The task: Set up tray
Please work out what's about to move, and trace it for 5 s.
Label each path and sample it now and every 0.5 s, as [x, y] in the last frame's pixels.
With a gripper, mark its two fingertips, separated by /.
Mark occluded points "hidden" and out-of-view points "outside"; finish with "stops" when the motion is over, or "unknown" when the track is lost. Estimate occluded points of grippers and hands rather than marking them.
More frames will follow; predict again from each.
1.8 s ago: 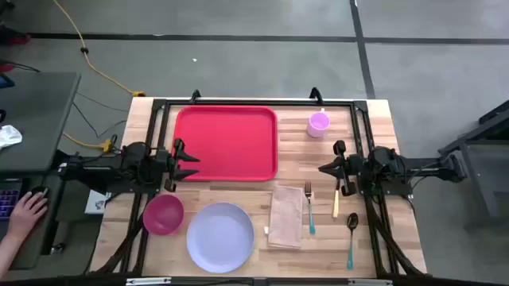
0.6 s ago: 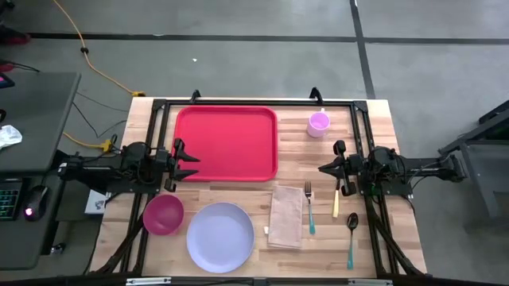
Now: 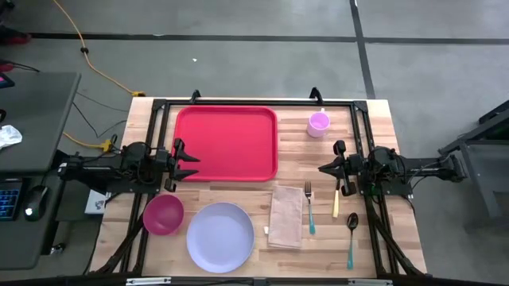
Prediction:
robot's left gripper: [200, 162]/[198, 173] [200, 159]/[198, 170] [200, 152]/[200, 162] [197, 146]/[197, 154] stops
robot's right gripper: [318, 171]/[318, 171] [318, 171]/[318, 171] [317, 159]/[317, 159] [319, 148]/[319, 148] [320, 145]/[320, 145] [328, 132]/[328, 132] [336, 124]/[336, 124] [332, 109]/[332, 109] [312, 111]/[312, 111] [310, 119]/[313, 112] [308, 125]/[313, 118]

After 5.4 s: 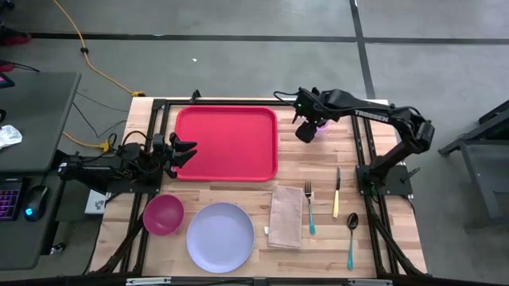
light purple mug: [318, 124] [318, 124] [318, 124] [318, 124] [318, 124] [318, 124] [318, 124] [319, 124] [320, 125] [319, 128] [309, 132]
robot's left gripper: [197, 144]/[196, 152] [197, 144]/[196, 152] [197, 145]/[196, 152] [197, 145]/[196, 152] [197, 145]/[196, 152] [197, 144]/[196, 152] [197, 145]/[196, 152] [197, 145]/[196, 152] [197, 144]/[196, 152] [197, 144]/[196, 152] [193, 136]/[192, 142]
robot's right gripper: [306, 128]/[312, 121] [305, 131]/[312, 123] [308, 128]/[315, 120] [306, 127]/[313, 120] [306, 130]/[312, 122] [309, 133]/[316, 125] [313, 133]/[318, 128] [314, 132]/[316, 130] [314, 132]/[314, 132] [314, 134]/[314, 134] [308, 142]/[308, 142]

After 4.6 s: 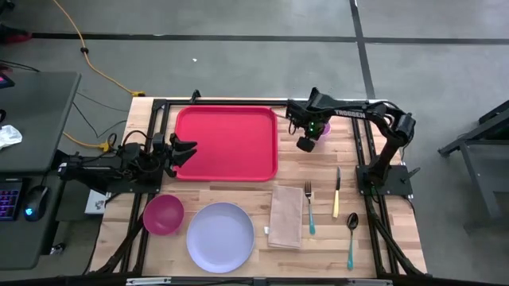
light purple mug: [319, 129] [307, 133] hidden hidden hidden hidden [247, 161] [246, 164] [245, 167] [243, 168] [243, 160]
robot's left gripper: [197, 144]/[196, 151] [192, 136]/[190, 141] [187, 132]/[183, 137] [203, 135]/[202, 142] [224, 135]/[227, 144] [226, 136]/[230, 145] [226, 139]/[231, 148] [229, 146]/[232, 155] [231, 144]/[234, 154] [232, 145]/[235, 154] [232, 143]/[234, 146]
robot's right gripper: [315, 138]/[315, 138] [302, 141]/[302, 141] [280, 140]/[280, 140] [264, 142]/[264, 142] [259, 148]/[259, 148] [265, 164]/[265, 164] [260, 171]/[260, 171] [259, 170]/[259, 170] [258, 175]/[258, 175] stops

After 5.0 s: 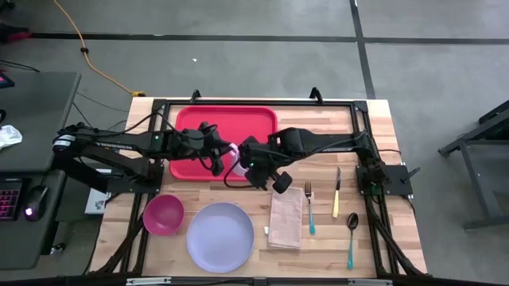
light purple mug: [243, 160] [242, 158] [240, 156] [239, 153] [236, 148] [226, 136] [206, 114] [194, 104] [192, 105] [189, 106] [187, 108]
robot's left gripper: [232, 143]/[234, 146] [232, 136]/[232, 137] [232, 135]/[232, 136] [233, 136]/[234, 137] [228, 137]/[228, 137] [212, 119]/[212, 119] [187, 99]/[188, 100] [175, 97]/[176, 97] [176, 100]/[177, 100] [174, 105]/[174, 105] [171, 108]/[172, 108]
robot's right gripper: [255, 174]/[255, 174] [252, 173]/[252, 173] [251, 170]/[251, 170] [254, 168]/[251, 164] [257, 158]/[254, 152] [267, 147]/[265, 140] [269, 141]/[268, 134] [267, 140]/[266, 134] [266, 140]/[265, 133] stops

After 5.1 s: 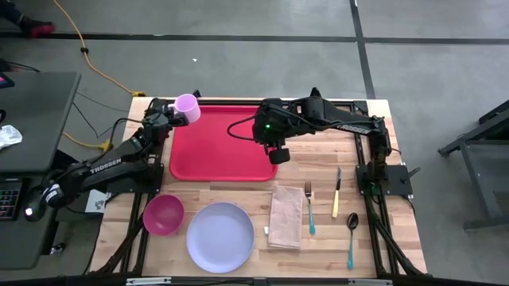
robot's right gripper: [263, 139]/[262, 133] [262, 135]/[261, 130] [261, 126]/[261, 123] [261, 125]/[261, 124] [267, 120]/[267, 119] [278, 118]/[279, 117] [281, 123]/[281, 122] [279, 121]/[279, 120] [288, 116]/[289, 115] [296, 119]/[297, 118] [301, 117]/[302, 116]

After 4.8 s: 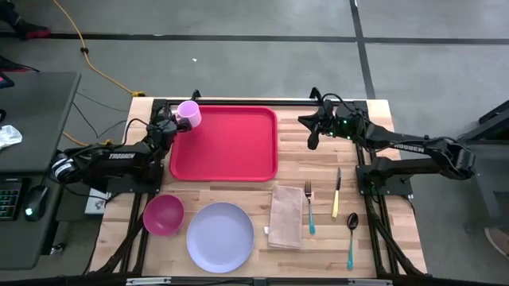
robot's right gripper: [297, 120]/[298, 119] [307, 115]/[308, 114] [312, 117]/[312, 116] [315, 118]/[315, 117] [317, 118]/[317, 117] [317, 119]/[318, 119] stops

